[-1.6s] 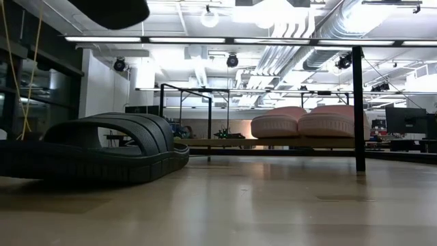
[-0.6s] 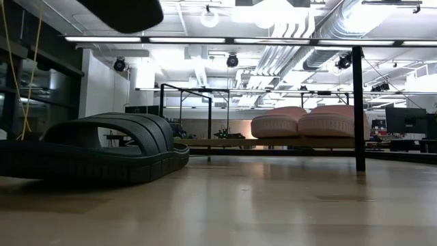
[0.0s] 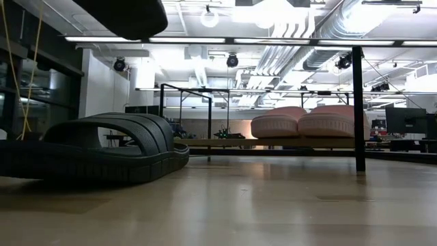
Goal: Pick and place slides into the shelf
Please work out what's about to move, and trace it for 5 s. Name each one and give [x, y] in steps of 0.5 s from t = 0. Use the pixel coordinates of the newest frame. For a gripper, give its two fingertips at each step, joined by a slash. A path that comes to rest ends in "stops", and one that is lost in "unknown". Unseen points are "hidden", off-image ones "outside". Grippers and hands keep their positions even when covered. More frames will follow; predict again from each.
black slide sandal: [116, 4] [116, 6] [116, 9] [121, 12] [146, 23] [170, 34] [182, 53] [206, 59] [233, 57] [234, 60] [231, 76]
robot's left gripper: outside outside outside outside [158, 9]/outside outside outside outside outside stops
robot's right gripper: outside outside outside outside outside outside [160, 22]/[161, 22] [178, 38]/[179, 37] [230, 27]/[230, 27] [227, 29]/[228, 29] [223, 51]/[223, 50]

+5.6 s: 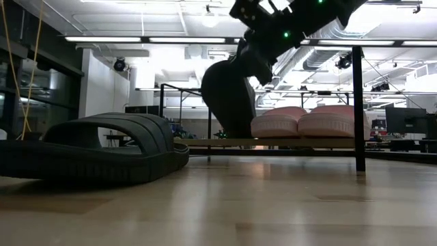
black slide sandal: [229, 98] [231, 104] [235, 109] [234, 110] [234, 111] [234, 118] [233, 123] stops
robot's right gripper: [218, 76]/[218, 75] [220, 87]/[220, 86] [225, 97]/[226, 97] [223, 99]/[224, 98] [223, 102]/[224, 98] [222, 105]/[225, 102] [216, 101]/[220, 104] [212, 95]/[219, 94] [210, 76]/[215, 78] [225, 13]/[229, 24] [230, 18]/[233, 26]

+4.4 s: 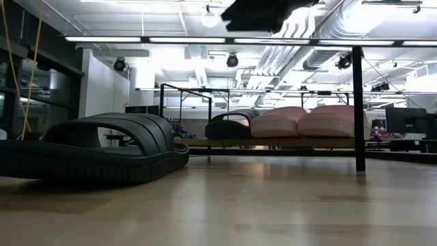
robot's left gripper: outside outside outside outside outside outside [112, 21]/[79, 16] [109, 67]/[78, 74] [120, 86]/[94, 101] [126, 101]/[102, 119] [132, 98]/[112, 118]
robot's right gripper: [221, 19]/[226, 29] [230, 17]/[233, 26] [230, 19]/[233, 27] [231, 20]/[234, 28] [231, 20]/[234, 28] [231, 21]/[234, 29] [231, 21]/[234, 29] [231, 22]/[234, 30] [232, 22]/[235, 31] [233, 26]/[236, 33] [233, 26]/[236, 34]

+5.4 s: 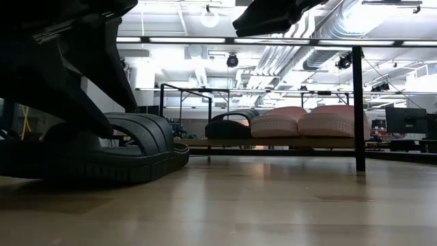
black slide sandal: [93, 150] [95, 150] [99, 150] [105, 150] [104, 149] [104, 146] [107, 136] [118, 104] [129, 72] [135, 45] [133, 25]
robot's left gripper: [137, 94]/[118, 114] [140, 109]/[124, 129] [144, 103]/[132, 122] [141, 116]/[131, 136] [139, 120]/[133, 134] [132, 127]/[131, 129] [129, 117]/[129, 118] [148, 75]/[148, 75] [157, 49]/[157, 50] [162, 11]/[161, 11] outside
robot's right gripper: [233, 26]/[236, 34] [233, 26]/[236, 34] [234, 27]/[237, 34] [234, 27]/[237, 35] [234, 27]/[237, 35] [234, 27]/[237, 35] [234, 27]/[237, 35] [231, 23]/[234, 38] [231, 18]/[233, 38] [220, 44]/[227, 61] [208, 39]/[214, 58]

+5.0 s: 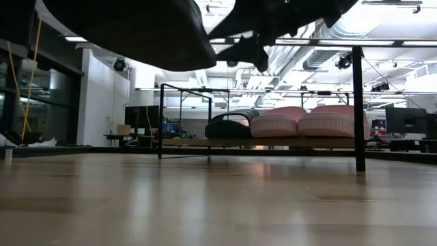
black slide sandal: [133, 25] [130, 29] [132, 25] [136, 19] [137, 18] [134, 17] [131, 17] [128, 17] [128, 22] [128, 27] [130, 30]
robot's right gripper: [208, 39]/[214, 58] [205, 41]/[209, 61] [204, 44]/[209, 64] [207, 47]/[210, 68] [208, 40]/[210, 63] [207, 36]/[208, 60] [207, 46]/[207, 54] [207, 51]/[207, 51] [209, 51]/[210, 60] [206, 40]/[208, 60] [193, 59]/[196, 79]

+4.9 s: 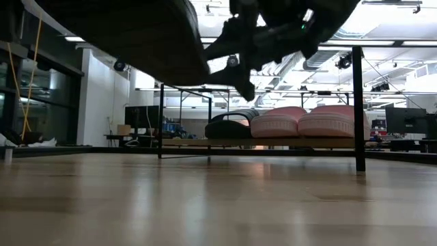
black slide sandal: [128, 31] [135, 25] [142, 24] [144, 25] [144, 23] [142, 20] [140, 19] [137, 18] [132, 18] [128, 27] [135, 31]
robot's right gripper: [197, 55]/[200, 76] [197, 50]/[199, 70] [208, 37]/[208, 59] [208, 46]/[209, 67] [213, 49]/[215, 73] [206, 38]/[207, 64] [203, 41]/[205, 66] [193, 44]/[195, 67] [193, 52]/[193, 59] [192, 55]/[193, 61] [194, 58]/[194, 64]

